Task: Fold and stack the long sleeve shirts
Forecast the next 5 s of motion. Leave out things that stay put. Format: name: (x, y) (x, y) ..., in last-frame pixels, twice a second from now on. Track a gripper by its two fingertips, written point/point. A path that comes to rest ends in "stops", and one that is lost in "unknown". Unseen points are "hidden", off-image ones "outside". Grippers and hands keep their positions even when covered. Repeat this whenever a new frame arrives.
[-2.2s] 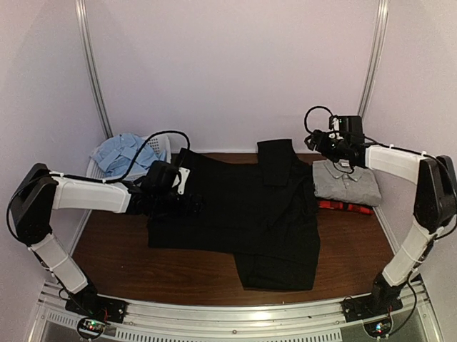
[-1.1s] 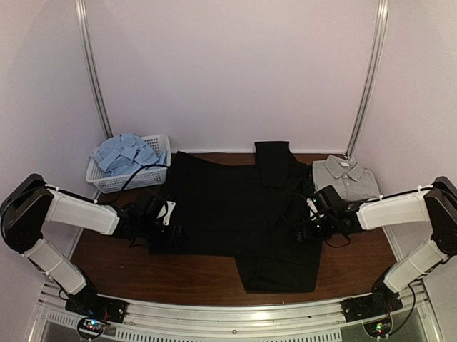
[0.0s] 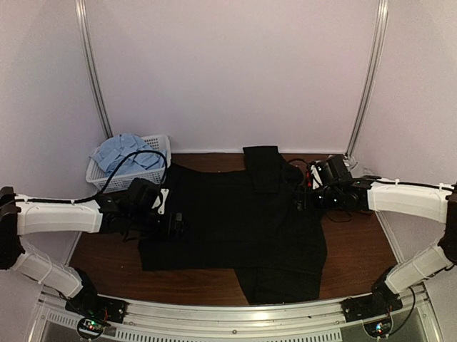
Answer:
black long sleeve shirt: (240, 224) (240, 224) (240, 223) (240, 223) (240, 223) (240, 223) (239, 223) (234, 219) (229, 216) (228, 215) (228, 212)
left gripper: (186, 234)/(187, 225) (185, 219)/(185, 213) (182, 210)/(182, 205) (183, 202)/(183, 196) (192, 197)/(192, 191) (197, 203)/(197, 196) (200, 208)/(202, 202) (220, 245)/(221, 240) (239, 282)/(240, 277) (249, 279)/(250, 275) (265, 255)/(266, 252)
right gripper: (294, 208)/(293, 200) (291, 211)/(290, 205) (296, 215)/(296, 210) (299, 220)/(298, 213) (303, 248)/(302, 240) (312, 285)/(311, 276) (311, 284)/(309, 278) (303, 254)/(302, 249) (295, 224)/(295, 220) (293, 221)/(293, 216) (291, 222)/(291, 218)

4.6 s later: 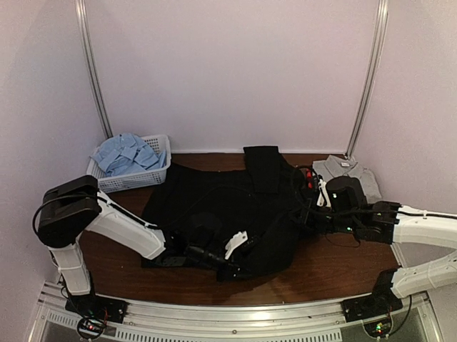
black long sleeve shirt: (228, 214) (228, 210) (228, 207) (228, 209) (230, 210) (230, 210) (230, 209) (229, 207) (229, 207) (232, 203) (232, 203)
left gripper: (251, 276)/(253, 273) (266, 245)/(267, 242) (267, 213)/(267, 210) (258, 202)/(258, 199) (252, 198)/(252, 195) (250, 197)/(250, 194) (246, 199)/(246, 195) (244, 202)/(244, 196) (220, 228)/(221, 219) (214, 265)/(219, 259) (202, 260)/(210, 253)
right gripper: (293, 221)/(293, 217) (293, 222)/(294, 217) (297, 226)/(298, 219) (287, 244)/(287, 235) (263, 254)/(262, 245) (241, 262)/(239, 255) (257, 246)/(256, 243) (282, 215)/(286, 215) (313, 191)/(317, 190) (334, 154)/(338, 154) (334, 153)/(338, 152)

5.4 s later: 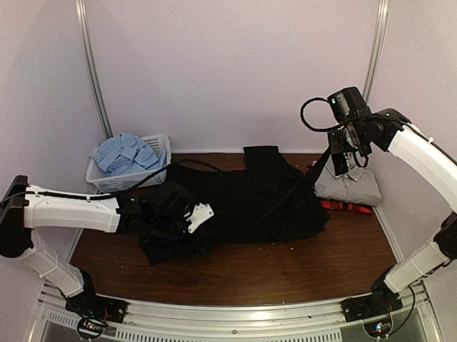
black long sleeve shirt: (231, 203) (231, 203) (232, 203) (232, 202) (233, 201) (235, 198) (236, 195) (237, 195) (237, 196) (237, 199) (236, 201)
left gripper: (200, 255)/(210, 248) (183, 259)/(193, 254) (176, 259)/(182, 256) (172, 260)/(178, 258) (167, 244)/(172, 242) (170, 224)/(176, 222) (163, 223)/(168, 221) (159, 226)/(165, 224) (155, 225)/(160, 223) (152, 228)/(158, 226) (149, 225)/(157, 225)
right gripper: (333, 154)/(337, 153) (333, 155)/(337, 154) (336, 154)/(340, 153) (336, 153)/(341, 152) (338, 152)/(342, 152) (335, 146)/(339, 145) (339, 145)/(343, 144) (344, 146)/(348, 145) (342, 149)/(346, 148) (327, 151)/(331, 150) (308, 156)/(312, 155)

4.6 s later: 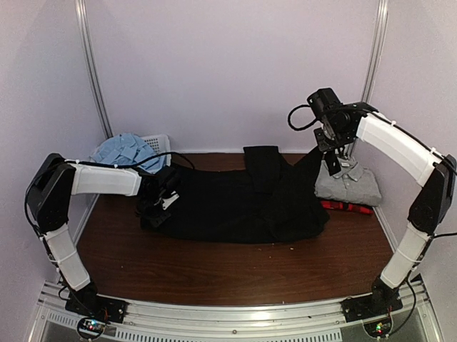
left gripper: (151, 229)/(157, 227) (149, 224)/(157, 224) (147, 219)/(157, 220) (146, 215)/(156, 216) (148, 217)/(161, 219) (151, 217)/(163, 219) (155, 220)/(168, 221) (157, 218)/(166, 217) (158, 215)/(163, 210) (159, 214)/(160, 205) (159, 218)/(161, 210)
right gripper: (323, 152)/(327, 150) (303, 158)/(307, 156) (283, 164)/(287, 162) (263, 169)/(267, 168) (260, 179)/(266, 178) (241, 163)/(250, 162) (279, 192)/(280, 184) (296, 209)/(294, 199) (305, 220)/(302, 212) (313, 230)/(310, 222) (315, 232)/(312, 226)

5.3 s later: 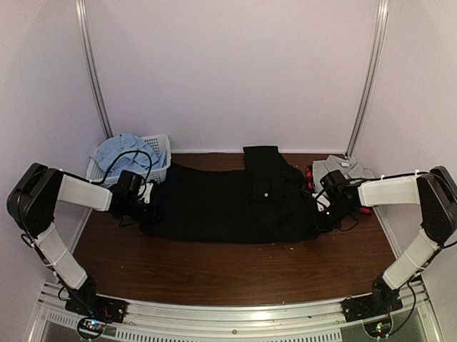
black long sleeve shirt: (235, 202) (235, 202) (235, 200) (234, 200) (234, 200) (234, 200) (234, 202) (233, 207) (232, 212) (234, 220) (236, 229)
left gripper: (159, 223)/(161, 214) (156, 221)/(158, 216) (154, 218)/(155, 213) (152, 224)/(154, 219) (158, 210)/(158, 201) (168, 225)/(168, 216) (172, 235)/(172, 228) (170, 243)/(170, 237) (169, 250)/(169, 245) (165, 252)/(165, 245) (160, 254)/(160, 246)
right gripper: (316, 232)/(313, 227) (318, 233)/(316, 229) (322, 229)/(320, 225) (325, 229)/(323, 224) (320, 221)/(318, 212) (310, 230)/(308, 221) (305, 232)/(303, 225) (302, 228)/(300, 221) (299, 224)/(298, 217) (298, 233)/(296, 225) (299, 242)/(297, 233)

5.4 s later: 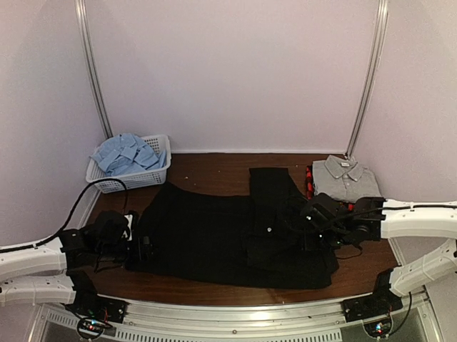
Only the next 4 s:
left gripper: (156, 255)/(156, 246) (171, 229)/(170, 222) (177, 225)/(177, 218) (188, 222)/(188, 215) (222, 200)/(222, 195) (237, 193)/(237, 187) (239, 196)/(238, 191) (274, 256)/(268, 238) (282, 287)/(285, 280)
right gripper: (301, 249)/(298, 239) (285, 228)/(284, 221) (280, 225)/(279, 219) (279, 216)/(278, 212) (267, 190)/(267, 185) (274, 160)/(274, 156) (280, 162)/(280, 158) (284, 164)/(284, 160) (286, 171)/(286, 167)

